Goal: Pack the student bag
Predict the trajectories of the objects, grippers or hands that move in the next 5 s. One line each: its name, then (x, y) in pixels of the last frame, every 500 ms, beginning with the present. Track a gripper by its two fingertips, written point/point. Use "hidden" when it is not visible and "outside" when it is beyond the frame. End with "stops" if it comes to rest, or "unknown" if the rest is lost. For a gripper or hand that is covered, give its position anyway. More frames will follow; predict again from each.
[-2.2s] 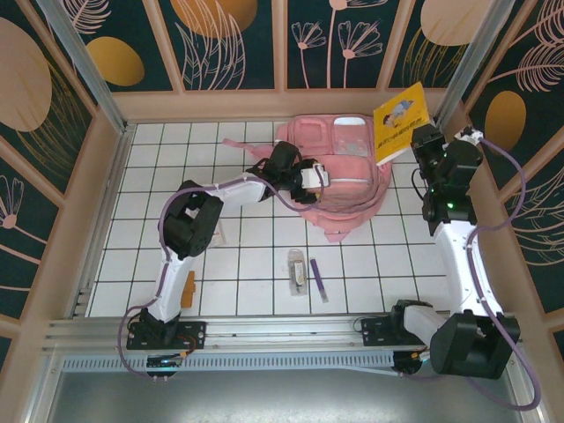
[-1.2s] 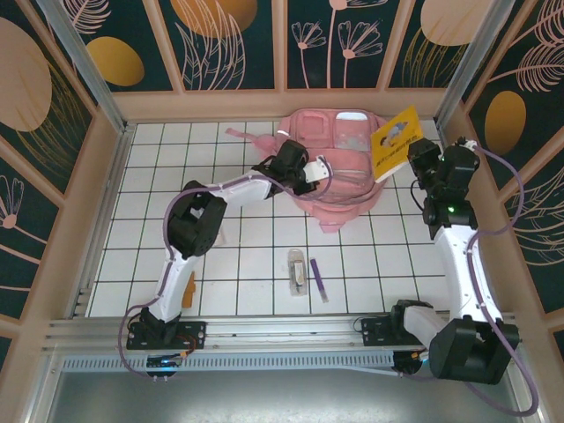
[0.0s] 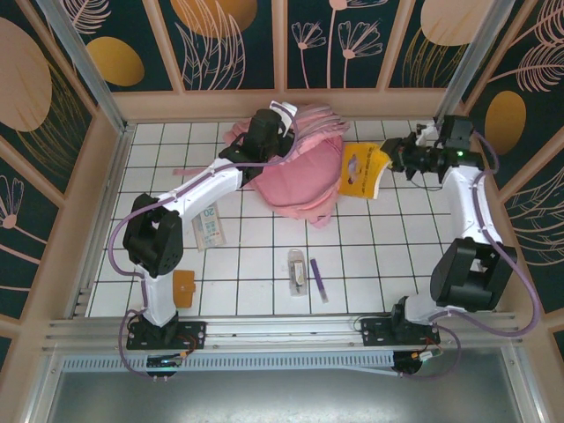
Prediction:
pink backpack: (294, 162) (298, 166) (302, 170) (304, 171) (303, 170) (302, 169) (299, 170) (297, 170) (300, 165) stops
yellow book: (364, 169) hidden hidden hidden hidden (292, 170) hidden hidden hidden hidden hidden
robot's left gripper: (285, 127)/(285, 127) (290, 126)/(291, 126) (296, 128)/(296, 128) (297, 122)/(297, 122) (293, 122)/(293, 122) (281, 132)/(281, 132) (273, 139)/(284, 144) (240, 158)/(251, 160) (256, 180)/(265, 182) (265, 181)/(272, 191) (251, 184)/(253, 199)
robot's right gripper: (376, 151)/(376, 154) (351, 162)/(351, 165) (320, 150)/(320, 153) (308, 148)/(307, 150) (316, 151)/(318, 163) (333, 147)/(340, 163) (372, 166)/(385, 180) (338, 194)/(353, 201) (355, 183)/(357, 185) (367, 154)/(376, 162) (338, 162)/(351, 158)

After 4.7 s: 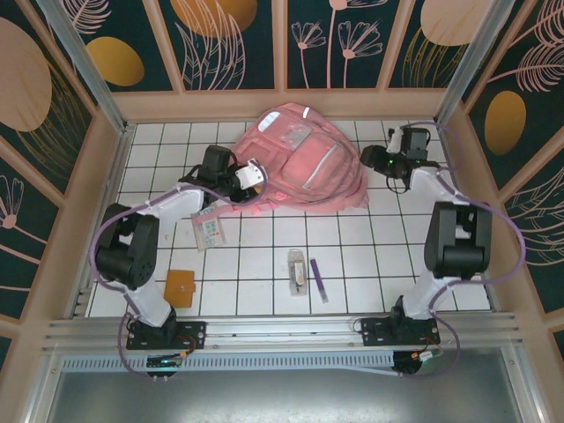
pink backpack: (301, 162) (301, 162) (304, 163) (306, 165) (304, 165) (303, 164) (295, 163) (289, 161) (285, 163) stops
robot's left gripper: (254, 177)/(259, 190) (258, 185)/(258, 196) (265, 188)/(265, 188) (272, 190)/(272, 190) (270, 188)/(270, 188) (269, 188)/(269, 188) (260, 188)/(260, 188) (248, 172)/(252, 189) (284, 199)/(281, 219) (297, 203)/(294, 219) (300, 210)/(300, 213)
robot's right gripper: (362, 156)/(374, 162) (326, 174)/(336, 165) (291, 218)/(296, 207) (286, 209)/(292, 201) (283, 193)/(285, 192) (290, 192)/(290, 192) (334, 197)/(334, 197) (320, 212)/(320, 212) (314, 218)/(314, 218) (309, 216)/(309, 216) (308, 214)/(308, 214)

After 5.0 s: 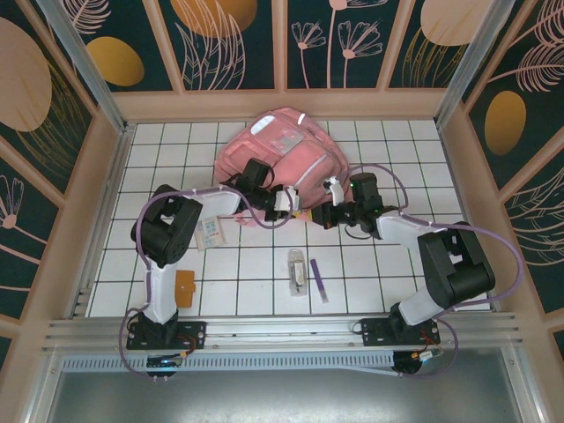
robot's right gripper: (308, 214)/(308, 214) (301, 218)/(304, 217) (300, 216)/(307, 213) (301, 215)/(309, 212) (297, 227)/(300, 221) (301, 226)/(307, 218) (301, 218)/(310, 210) (305, 210)/(309, 207) (302, 218)/(303, 217) (295, 223)/(300, 217) (297, 217)/(300, 214)

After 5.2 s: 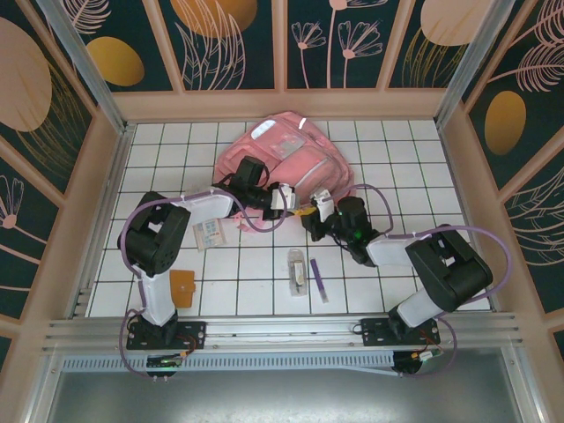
robot's left gripper: (299, 209)/(299, 209) (300, 211)/(300, 211) (293, 209)/(293, 209) (282, 184)/(280, 195) (300, 197)/(296, 217) (319, 189)/(319, 208) (316, 203)/(318, 214) (316, 210)/(317, 221) (314, 217)/(314, 217) (312, 221)/(312, 221) (307, 220)/(307, 220)
robot's right gripper: (301, 214)/(301, 213) (310, 216)/(310, 215) (337, 205)/(337, 205) (345, 197)/(345, 197) (345, 198)/(345, 198) (328, 195)/(329, 195) (325, 201)/(325, 201) (333, 209)/(340, 208) (324, 208)/(332, 207) (319, 220)/(326, 218) (322, 223)/(322, 223)

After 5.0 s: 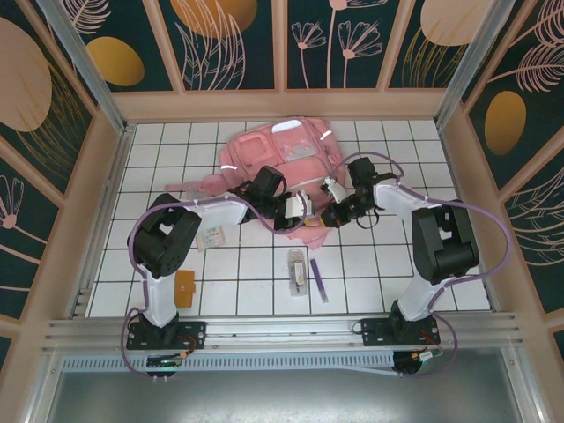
pink backpack: (281, 177) (291, 175) (302, 174) (309, 169) (303, 168) (301, 167) (301, 167) (301, 167) (300, 165) (300, 165) (299, 170)
robot's left gripper: (307, 220)/(307, 220) (305, 218)/(305, 219) (297, 204)/(297, 204) (279, 184)/(280, 200) (292, 202)/(291, 215) (291, 212)/(291, 212) (294, 207)/(291, 220) (290, 179)/(292, 194) (290, 181)/(290, 195) (290, 184)/(290, 184) (291, 182)/(291, 182)
robot's right gripper: (322, 223)/(322, 223) (344, 206)/(344, 206) (362, 202)/(362, 202) (318, 212)/(318, 212) (301, 213)/(301, 213) (336, 207)/(336, 207) (347, 201)/(355, 202) (367, 168)/(397, 173) (353, 169)/(381, 166) (345, 183)/(355, 169) (347, 196)/(352, 182)

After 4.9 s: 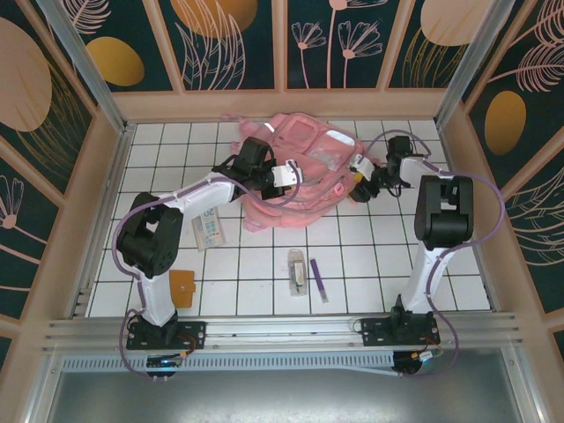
robot's right gripper: (348, 194)/(353, 181) (348, 189)/(352, 177) (347, 186)/(351, 174) (343, 187)/(346, 177) (343, 183)/(343, 182) (345, 183)/(345, 183) (338, 190)/(338, 190) (316, 201)/(316, 200) (341, 193)/(349, 186) (335, 199)/(342, 190) (333, 203)/(333, 202)

